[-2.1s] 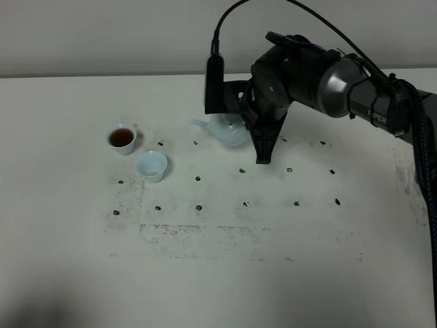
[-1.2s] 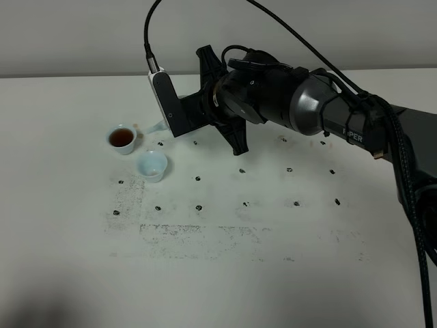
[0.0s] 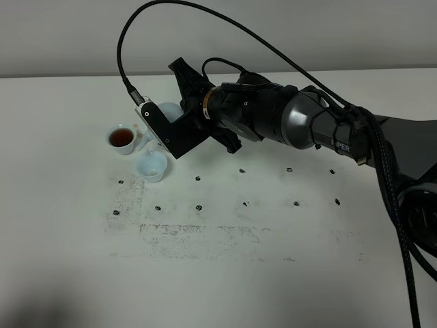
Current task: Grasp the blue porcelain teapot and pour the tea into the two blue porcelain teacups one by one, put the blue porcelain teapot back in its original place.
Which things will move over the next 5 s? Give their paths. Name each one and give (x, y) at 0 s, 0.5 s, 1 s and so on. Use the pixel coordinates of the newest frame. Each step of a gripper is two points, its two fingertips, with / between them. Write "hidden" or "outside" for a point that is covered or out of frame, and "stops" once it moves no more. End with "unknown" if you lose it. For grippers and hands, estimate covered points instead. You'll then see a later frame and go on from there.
pale blue porcelain teapot: (168, 124) (166, 124) (163, 123) (160, 124) (160, 122) (161, 119) (161, 118) (160, 117) (162, 116) stops
black robot gripper: (192, 125)/(186, 119) (190, 124)/(184, 119) (187, 123)/(181, 118) (185, 123)/(179, 119) (186, 121)/(179, 116) (186, 118)/(179, 113) (186, 117)/(179, 112) (185, 116)/(178, 112) (187, 115)/(180, 111) stops

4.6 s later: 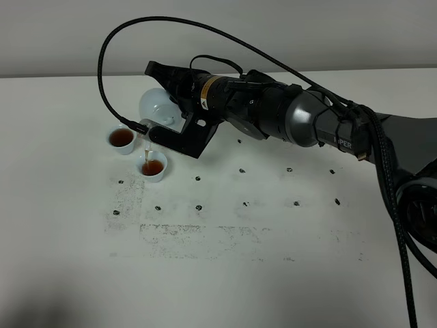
pale blue porcelain teapot: (160, 114) (161, 114) (162, 113) (163, 113) (163, 114) (187, 100) (212, 87) (236, 73) (274, 83) (291, 100) (288, 120)
black robot gripper: (186, 113)/(179, 109) (186, 112)/(180, 109) (187, 112)/(180, 108) (188, 112)/(181, 108) (188, 113)/(182, 109) (211, 105)/(208, 101) (233, 97)/(235, 92) (256, 90)/(261, 84) (289, 106)/(295, 101) (303, 125)/(310, 121) (298, 144)/(306, 140)

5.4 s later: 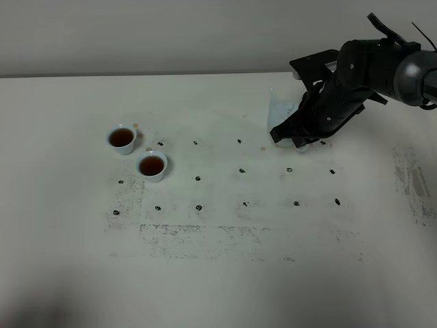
black robot gripper: (300, 145)/(307, 141) (300, 145)/(308, 142) (301, 144)/(309, 141) (302, 146)/(310, 143) (302, 146)/(310, 143) (297, 146)/(319, 138) (301, 152)/(330, 143) (355, 148)/(383, 139) (408, 141)/(434, 134) outside outside

